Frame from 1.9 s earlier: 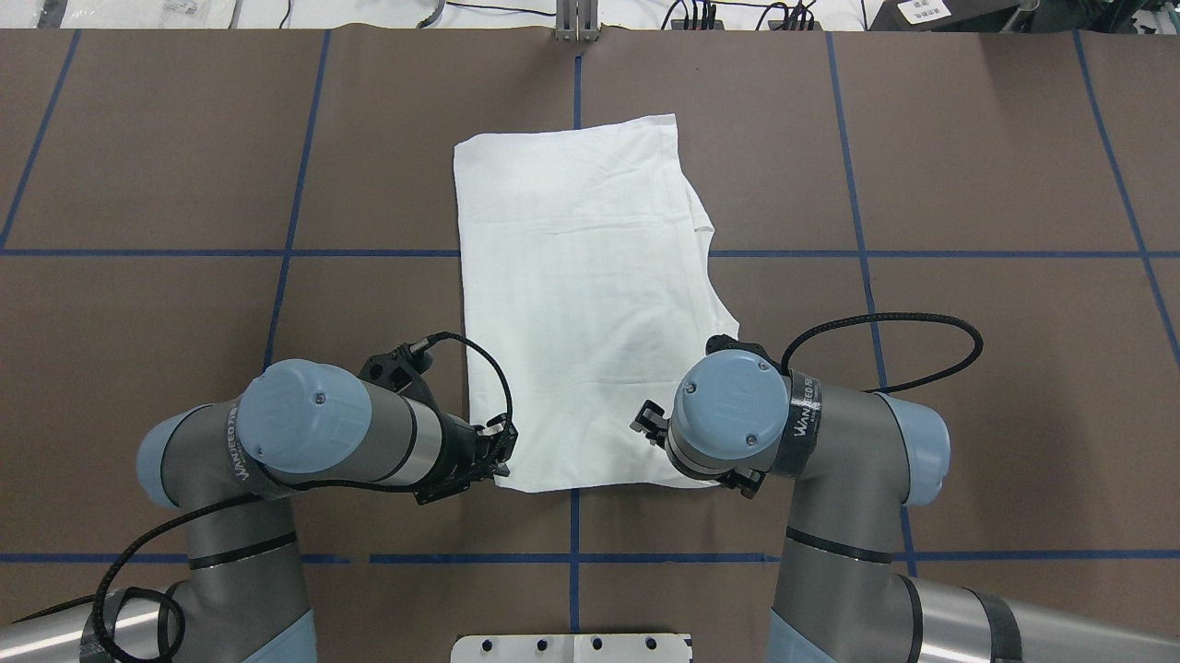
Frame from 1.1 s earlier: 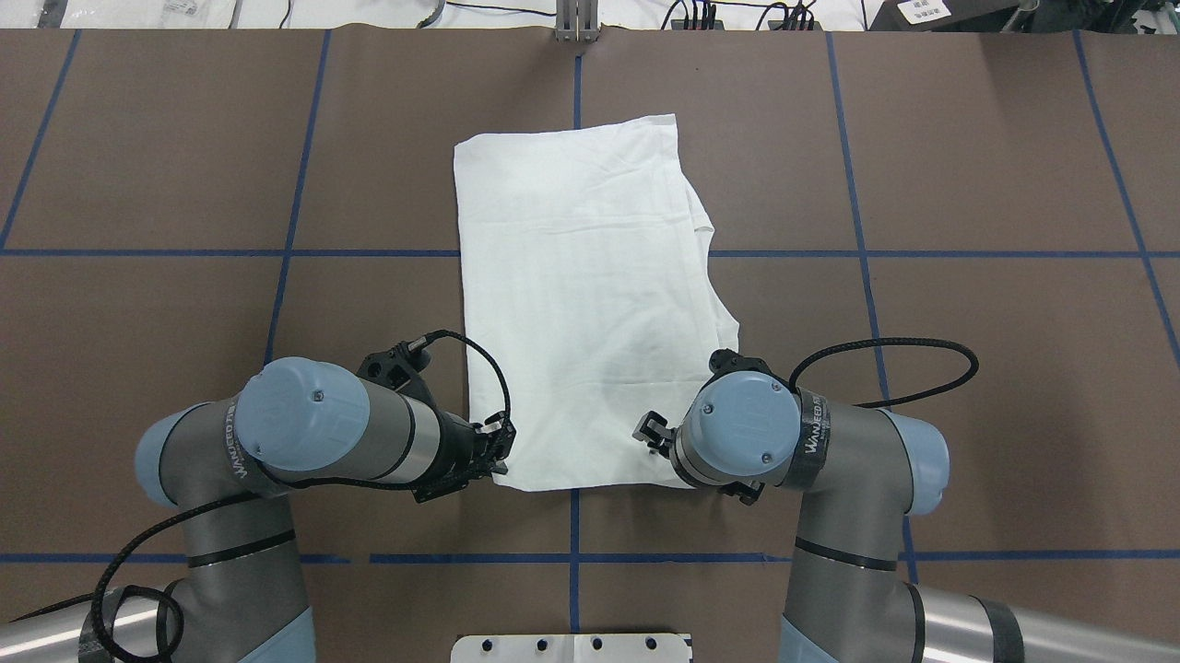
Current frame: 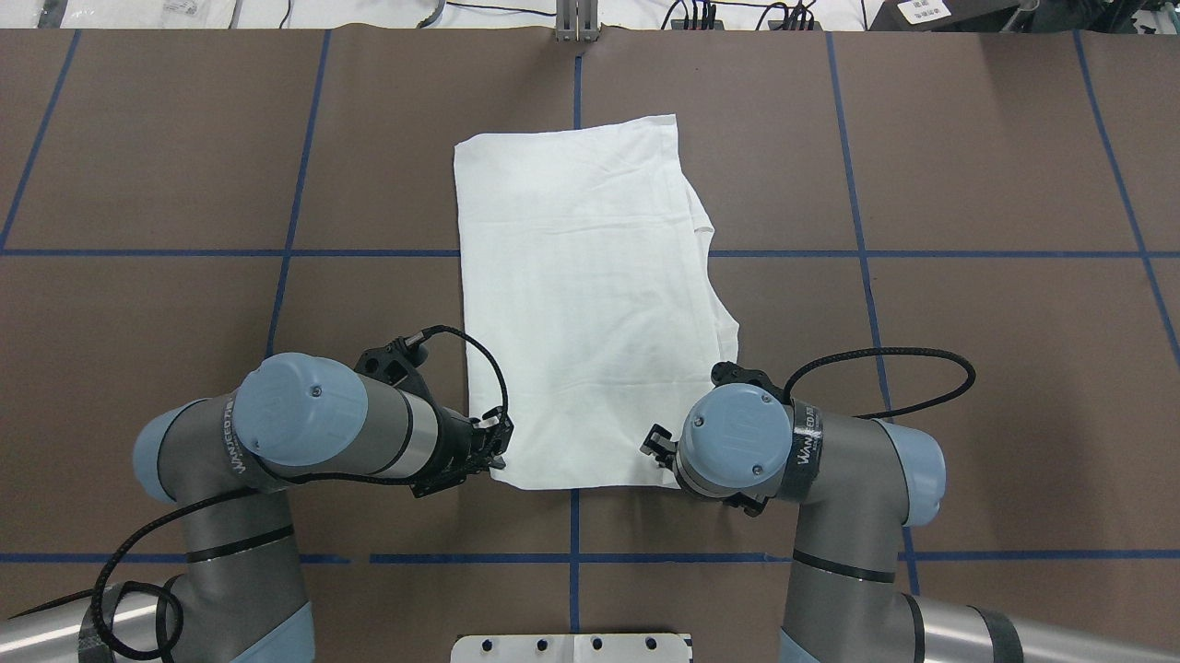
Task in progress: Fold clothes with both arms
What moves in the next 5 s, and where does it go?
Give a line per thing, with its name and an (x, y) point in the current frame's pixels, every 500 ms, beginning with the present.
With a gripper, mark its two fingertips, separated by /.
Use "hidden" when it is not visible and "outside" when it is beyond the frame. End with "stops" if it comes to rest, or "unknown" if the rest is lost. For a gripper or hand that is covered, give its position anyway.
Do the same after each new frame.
white cloth garment: (590, 306) (590, 306) (590, 306) (590, 306) (591, 330) (593, 366) (593, 399) (589, 423) (590, 392) (590, 373) (590, 361)
robot's left gripper: (498, 461)/(500, 460) (497, 460)/(499, 459) (495, 460)/(497, 459) (495, 460)/(497, 459) (497, 460)/(498, 459) (498, 477)/(500, 476) (484, 571)/(486, 570) (465, 582)/(468, 581) (468, 455)/(470, 453) (464, 348)/(466, 347) (460, 312)/(462, 310)
robot's right gripper: (667, 460)/(728, 496) (673, 465)/(719, 492) (672, 462)/(717, 488) (682, 466)/(701, 477) (687, 468)/(691, 470) (683, 477)/(687, 480) (703, 564)/(708, 567) (696, 564)/(701, 567) (704, 459)/(709, 462) (700, 342)/(705, 345) (679, 270)/(683, 273)

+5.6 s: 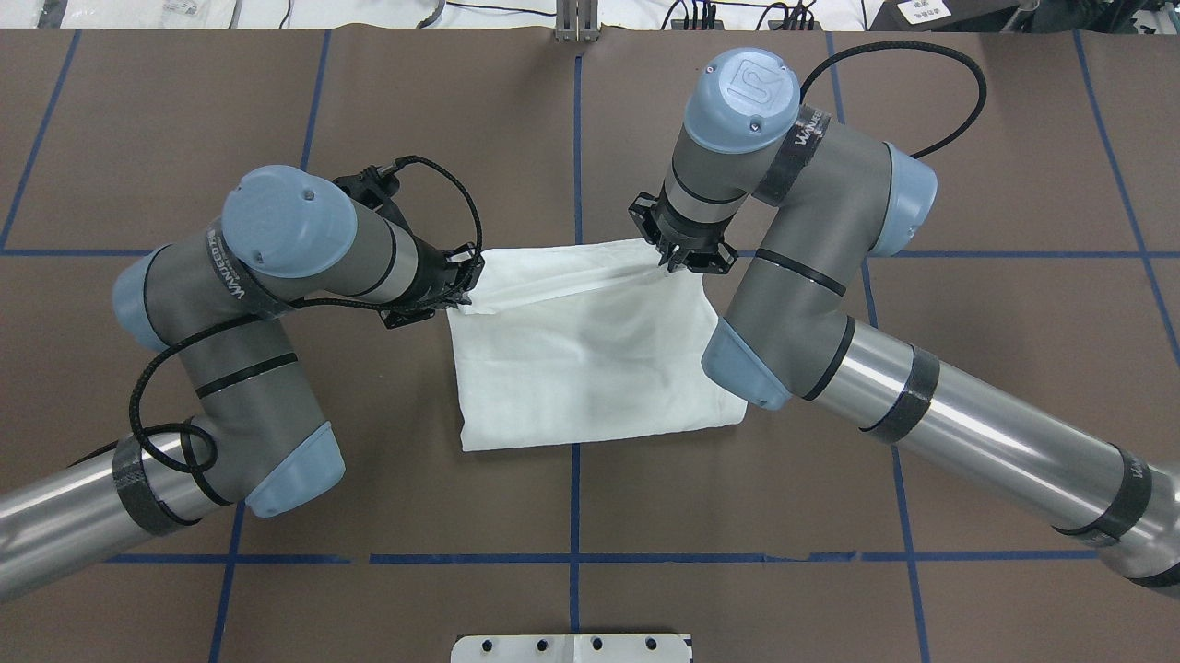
robot's left gripper: (463, 300)/(465, 298) (473, 280)/(475, 279) (472, 275)/(474, 273) (430, 246)/(472, 214) (385, 221)/(445, 184) (262, 165)/(331, 147) (89, 101)/(164, 100) outside outside outside outside
robot's right gripper: (667, 263)/(671, 265) (666, 263)/(670, 266) (664, 262)/(669, 265) (649, 228)/(700, 263) (673, 197)/(735, 234) (814, 139)/(884, 161) (1044, 110)/(1120, 117) outside outside outside outside

